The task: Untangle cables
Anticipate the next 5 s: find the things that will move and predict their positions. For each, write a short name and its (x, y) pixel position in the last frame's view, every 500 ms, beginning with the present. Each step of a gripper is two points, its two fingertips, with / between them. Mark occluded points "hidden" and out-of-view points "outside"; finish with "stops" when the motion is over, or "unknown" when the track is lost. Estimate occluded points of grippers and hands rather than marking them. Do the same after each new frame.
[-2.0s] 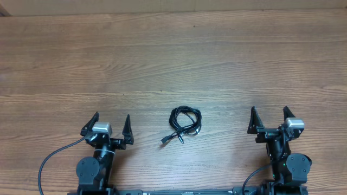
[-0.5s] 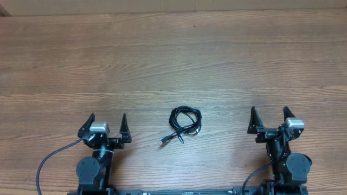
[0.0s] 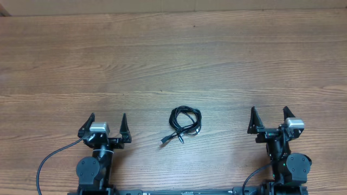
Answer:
black cable bundle: (184, 122) (184, 122) (184, 122) (184, 122) (184, 122) (184, 122) (184, 122) (184, 122) (177, 107) (171, 92) (172, 90)
robot's left gripper: (95, 114)/(124, 115) (103, 113)/(132, 118) (100, 116)/(131, 121) (100, 102)/(132, 106) (123, 93)/(148, 90) (144, 107)/(165, 103) (158, 114)/(174, 110) (167, 119)/(177, 118) (167, 108)/(167, 108) (156, 82)/(157, 82) (160, 87)/(161, 87)

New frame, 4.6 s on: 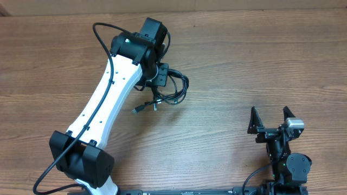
black cable bundle: (169, 89) (173, 91) (177, 92) (177, 100) (178, 110) (177, 118) (175, 123) (176, 124) (176, 124) (176, 121) (178, 112)
robot's left gripper: (156, 83)/(156, 83) (162, 87)/(162, 87) (164, 90)/(164, 90) (159, 111)/(174, 103) (149, 104)/(168, 100) (159, 122)/(162, 120) (161, 122)/(161, 122) (157, 118)/(166, 118) (161, 119)/(164, 118) (162, 121)/(162, 121) (167, 104)/(168, 104)
robot's right gripper: (255, 108)/(283, 108) (254, 108)/(283, 107) (242, 115)/(248, 113) (234, 121)/(237, 120) (234, 121)/(238, 120) (235, 120)/(239, 120) (232, 120)/(237, 123) (226, 114)/(236, 122) (213, 117)/(224, 123) (212, 118)/(224, 123) (211, 115)/(217, 115)

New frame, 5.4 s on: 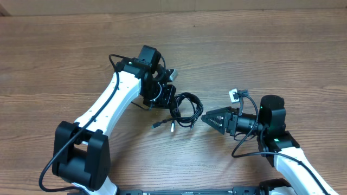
black cable bundle: (185, 110) (186, 110) (185, 109) (188, 109) (190, 109) (187, 113) (183, 117) stops
robot's left gripper: (175, 106)/(175, 106) (178, 106)/(178, 106) (174, 107)/(174, 107) (177, 111)/(177, 111) (169, 103)/(169, 103) (159, 96)/(166, 94) (154, 111)/(165, 108) (153, 113)/(163, 109) (157, 112)/(168, 106) (163, 114)/(175, 110) (161, 119)/(173, 114)
robot's right gripper: (203, 117)/(206, 113) (197, 113)/(199, 111) (202, 109)/(202, 109) (214, 107)/(214, 107) (234, 103)/(234, 103) (218, 109)/(219, 110) (214, 109)/(220, 112) (215, 114)/(221, 118) stops

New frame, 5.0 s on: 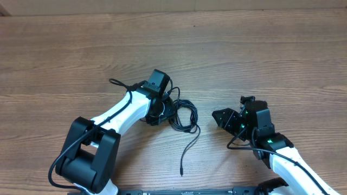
black cable bundle: (183, 119) (183, 120) (178, 117) (174, 113) (175, 111) (175, 111) (175, 110) (177, 109) stops
robot's left gripper: (161, 119)/(173, 114) (169, 120)/(170, 120) (164, 117)/(164, 117) (166, 118)/(166, 118) (168, 117)/(168, 117) (169, 117)/(169, 117) (169, 118)/(169, 117) (172, 119)/(172, 119) (174, 120)/(174, 119) stops
robot's right gripper: (214, 114)/(221, 119) (215, 115)/(222, 120) (204, 122)/(212, 127) (187, 126)/(194, 126) (187, 120)/(195, 120) (188, 116)/(196, 117) (187, 117)/(195, 118) (184, 115)/(191, 116) (185, 110)/(192, 111) (182, 104)/(189, 105) (191, 100)/(191, 100)

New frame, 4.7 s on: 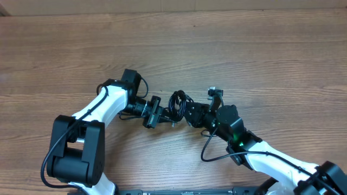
black cable bundle: (178, 107) (174, 108) (171, 109) (168, 110) (167, 111) (167, 113) (169, 113) (169, 115) (169, 127) (169, 136) (171, 136)
robot's left gripper: (177, 120)/(177, 120) (170, 119)/(170, 119) (150, 96)/(150, 96) (149, 97)/(149, 97) (147, 108)/(147, 108) (150, 114)/(150, 112) (153, 112)/(153, 111) (153, 109)/(153, 108) (151, 108)/(152, 103) (144, 129)/(154, 108) (150, 138)/(161, 127)
robot's right gripper: (183, 102)/(186, 103) (196, 108)/(196, 108) (205, 119)/(205, 119) (197, 117)/(209, 117) (180, 119)/(193, 120) (181, 126)/(192, 130) (187, 121)/(191, 124) (177, 135)/(177, 135) (172, 158)/(173, 158) (169, 155)/(180, 153) (169, 153)/(181, 151)

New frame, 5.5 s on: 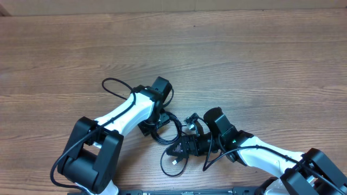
black cable bundle: (168, 135) (167, 126) (168, 118) (170, 111) (184, 120) (186, 121) (188, 122) (187, 124) (187, 125) stops
robot's left gripper: (147, 131)/(159, 123) (149, 117)/(149, 117) (150, 105)/(150, 105) (156, 103)/(156, 103) (171, 110)/(171, 110) (176, 112)/(176, 112) (175, 107)/(178, 109) (164, 105)/(181, 111) (177, 113)/(177, 113) (176, 109)/(176, 109) (177, 107)/(178, 107)
robot's right gripper: (169, 153)/(181, 151) (169, 153)/(181, 151) (167, 147)/(179, 144) (182, 128)/(192, 124) (191, 116)/(206, 112) (193, 116)/(198, 114) (196, 116)/(196, 116) (195, 118)/(195, 118) (195, 118)/(195, 118) (194, 128)/(194, 128) (191, 130)/(191, 130)

